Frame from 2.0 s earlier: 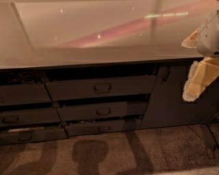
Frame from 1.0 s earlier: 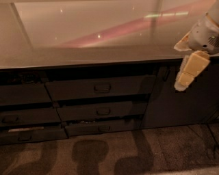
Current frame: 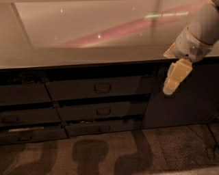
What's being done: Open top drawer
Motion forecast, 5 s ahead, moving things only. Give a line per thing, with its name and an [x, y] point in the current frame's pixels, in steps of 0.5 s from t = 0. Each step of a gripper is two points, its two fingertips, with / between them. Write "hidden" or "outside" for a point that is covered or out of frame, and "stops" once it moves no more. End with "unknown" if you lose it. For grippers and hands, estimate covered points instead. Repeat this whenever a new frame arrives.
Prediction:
robot gripper with yellow fingers: [164, 55]/[167, 93] [166, 59]/[166, 103] [169, 63]/[165, 114] [164, 65]/[161, 114] [159, 68]/[157, 114] [155, 72]/[156, 115] [150, 76]/[158, 119] [147, 76]/[159, 120] [147, 76]/[161, 120] [150, 76]/[164, 119] [152, 76]/[166, 119]

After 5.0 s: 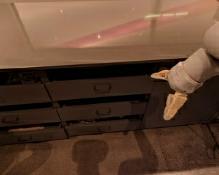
robot gripper with yellow fingers: [152, 76]/[166, 119] [153, 76]/[166, 117] [154, 79]/[165, 113] [154, 83]/[164, 112] [155, 81]/[165, 114] [154, 81]/[164, 117] [151, 82]/[161, 119] [142, 82]/[153, 118] [135, 83]/[147, 119] [129, 84]/[142, 119] [125, 84]/[140, 120]

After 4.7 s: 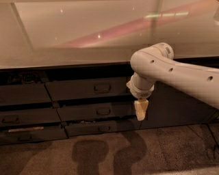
robot gripper with yellow fingers: [127, 84]/[141, 119] [125, 84]/[140, 120] [125, 83]/[140, 119] [128, 82]/[143, 116] [134, 78]/[146, 110] [137, 76]/[148, 107] [139, 75]/[150, 105] [143, 72]/[152, 102] [145, 71]/[153, 100] [145, 72]/[154, 101] [145, 74]/[154, 103]

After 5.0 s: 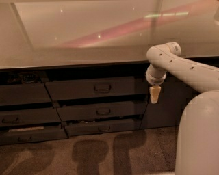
dark gray drawer with metal handle: [101, 87] [101, 87] [101, 87] [101, 87] [101, 87] [101, 87] [101, 87] [101, 88] [101, 91] stops
robot gripper with yellow fingers: [145, 74]/[154, 103] [141, 74]/[150, 103] [140, 76]/[147, 100] [142, 80]/[145, 94] [143, 84]/[144, 90] [143, 85]/[143, 88] [143, 85]/[143, 88] [144, 86]/[144, 89] [145, 88]/[146, 91] [145, 88]/[146, 92] [146, 90]/[147, 93]

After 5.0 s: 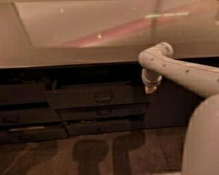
dark gray drawer with metal handle: [102, 93] [102, 93] [102, 94] [102, 95] [102, 95] [102, 95] [102, 95] [102, 96] [102, 97] [102, 98] [102, 99]
robot gripper with yellow fingers: [146, 90]/[147, 93] [147, 91]/[148, 94] [147, 92]/[148, 95] [147, 93]/[148, 96] [147, 93]/[149, 97] [148, 93]/[149, 97] [148, 94]/[149, 98] [148, 95]/[149, 99] [149, 97]/[150, 100] [150, 99]/[151, 102] [150, 101]/[151, 104]

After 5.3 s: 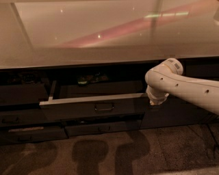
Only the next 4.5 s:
dark gray drawer with metal handle: [102, 99] [102, 100] [102, 100] [102, 101] [102, 102] [102, 103] [102, 104] [102, 105] [102, 97] [102, 97]
robot gripper with yellow fingers: [150, 100]/[151, 104] [151, 102]/[152, 105] [152, 104]/[153, 107] [152, 105]/[153, 108] [152, 105]/[153, 108] [153, 107]/[154, 110] [154, 108]/[155, 111] [154, 108]/[156, 111] [154, 104]/[155, 107] [154, 104]/[155, 107]

